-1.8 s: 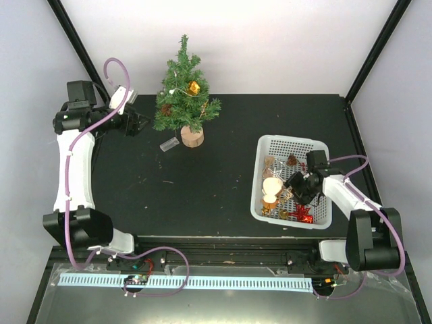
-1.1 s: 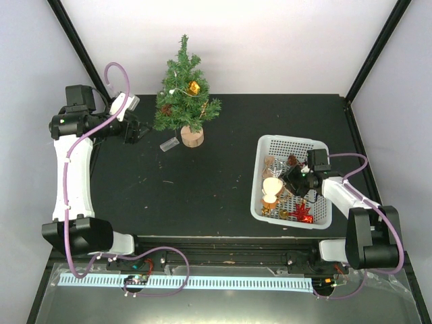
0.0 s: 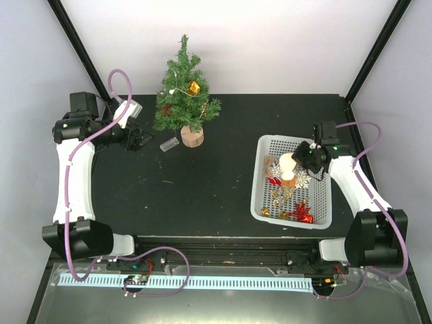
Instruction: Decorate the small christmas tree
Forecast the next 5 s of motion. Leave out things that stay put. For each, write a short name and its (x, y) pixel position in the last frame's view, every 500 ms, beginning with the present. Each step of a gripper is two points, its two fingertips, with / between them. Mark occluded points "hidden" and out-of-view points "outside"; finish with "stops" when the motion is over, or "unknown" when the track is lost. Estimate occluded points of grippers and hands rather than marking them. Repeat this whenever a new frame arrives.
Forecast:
silver star tree topper: (277, 170) (277, 170) (277, 170) (277, 170) (277, 170) (277, 169) (280, 167) (284, 171) (287, 174) (288, 178) (288, 180)
wooden snowman ornament: (288, 169) (304, 171) stops
robot's left gripper: (141, 127)/(154, 137) (143, 132)/(155, 141) (143, 133)/(156, 143) (144, 135)/(157, 144) (145, 137)/(157, 146) (145, 138)/(157, 147) (138, 115)/(153, 128) (148, 84)/(163, 99) (162, 45)/(171, 56) (181, 38)/(185, 49) (183, 34)/(189, 47)
robot's right gripper: (296, 158)/(296, 158) (309, 159)/(314, 162) (294, 154)/(306, 162) (283, 167)/(292, 174) (282, 169)/(289, 175) (283, 169)/(284, 169) (286, 166)/(286, 166) (291, 167)/(291, 167) (292, 169)/(292, 169) (294, 172)/(294, 172) (293, 172)/(293, 172)

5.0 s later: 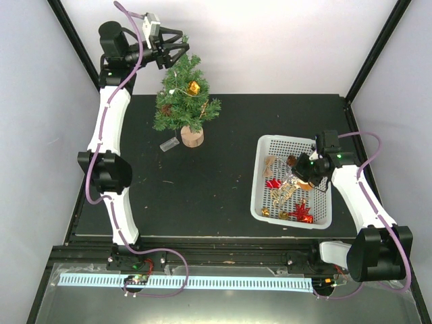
small Christmas tree: (188, 100) (188, 100) (188, 100) (191, 103) (198, 115) (201, 131) (203, 146) (204, 148) (203, 153) stops
clear plastic battery box: (169, 144) (169, 144) (169, 144) (170, 144) (180, 152) (181, 167) (181, 180) (181, 179) (180, 184) stops
robot's left gripper: (183, 34)/(189, 47) (185, 37)/(189, 43) (188, 39)/(188, 39) (190, 43)/(190, 44) (191, 52)/(191, 53) (194, 72)/(194, 73) (202, 89)/(202, 89) (205, 94)/(205, 94) (205, 99)/(205, 99) (203, 102)/(203, 102) (202, 103)/(202, 103)

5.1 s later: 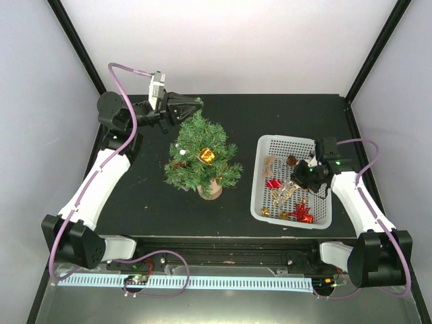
silver star tree topper: (287, 186) (288, 183) (290, 181) (290, 182) (290, 172) (273, 150) (243, 120) (208, 148) (188, 186) (187, 197) (191, 198)
robot's left gripper: (201, 104)/(201, 104) (197, 103)/(197, 103) (194, 104)/(194, 104) (194, 103)/(193, 107) (191, 98)/(191, 108) (155, 65)/(161, 83) (150, 92)/(161, 121) (148, 131)/(157, 159) (168, 161)/(169, 184) (184, 178)/(181, 198) (191, 181)/(189, 194)
robot's right gripper: (292, 179)/(292, 179) (293, 177)/(293, 177) (295, 173)/(295, 173) (295, 173)/(295, 173) (296, 168)/(296, 168) (289, 130)/(289, 130) (269, 95)/(269, 95) (208, 145)/(208, 145) (190, 179)/(190, 179) (189, 185)/(189, 185) (195, 188)/(195, 188)

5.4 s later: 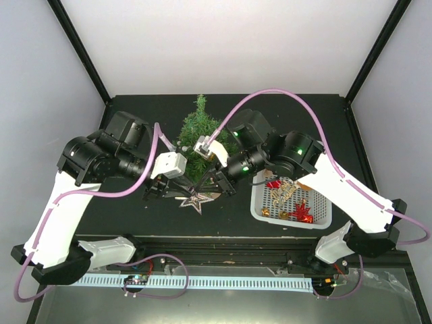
silver star tree topper: (194, 200) (195, 199) (193, 192) (184, 163) (171, 112) (161, 84) (153, 75) (148, 73) stops
robot's left gripper: (193, 186)/(191, 195) (193, 195)/(193, 195) (192, 191)/(192, 191) (180, 154)/(180, 154) (157, 92)/(157, 92) (151, 81)/(151, 81) (141, 68)/(141, 69) (139, 71)/(139, 71) stops
robot's right gripper: (196, 189)/(196, 189) (195, 191)/(195, 191) (192, 185)/(199, 173) (192, 125)/(208, 108) (168, 109)/(182, 98) (167, 102)/(180, 91) (176, 93)/(185, 84) (172, 82)/(178, 77) (171, 79)/(174, 74) (166, 78)/(168, 75) (163, 77)/(164, 76)

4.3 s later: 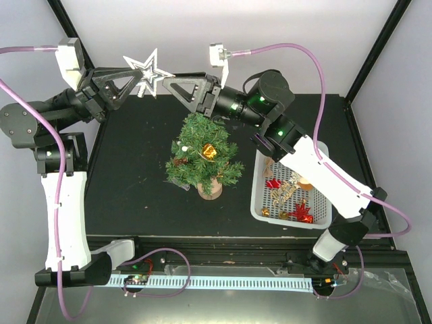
silver star tree topper: (148, 74) (149, 75) (150, 76) (158, 71) (199, 47) (201, 84) (202, 82) (203, 81) (204, 80) stops
robot's left gripper: (139, 71)/(139, 71) (141, 72)/(141, 72) (142, 73)/(142, 73) (145, 70)/(145, 79) (146, 73)/(152, 88) (144, 82)/(159, 106) (147, 100)/(162, 123) (149, 104)/(164, 126) (150, 106)/(164, 127) stops
robot's right gripper: (165, 80)/(168, 77) (166, 77)/(167, 75) (163, 77)/(163, 77) (170, 75)/(170, 75) (214, 49)/(214, 49) (210, 85)/(210, 85) (217, 74)/(217, 74) (217, 65)/(217, 65) (213, 81)/(213, 81) stops

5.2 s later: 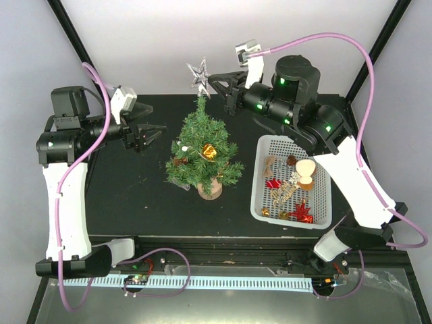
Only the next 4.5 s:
silver star tree topper: (200, 77) (200, 76) (200, 76) (200, 76) (200, 76) (200, 79) (200, 81) (200, 83) (200, 86) (199, 90)
robot's right gripper: (211, 79)/(211, 79) (210, 79)/(210, 79) (210, 75)/(210, 75) (210, 76)/(210, 76) (212, 77)/(212, 77) (213, 77)/(213, 77) (212, 77)/(212, 77) (210, 84)/(210, 84) (214, 85)/(214, 85) (209, 90)/(209, 90)

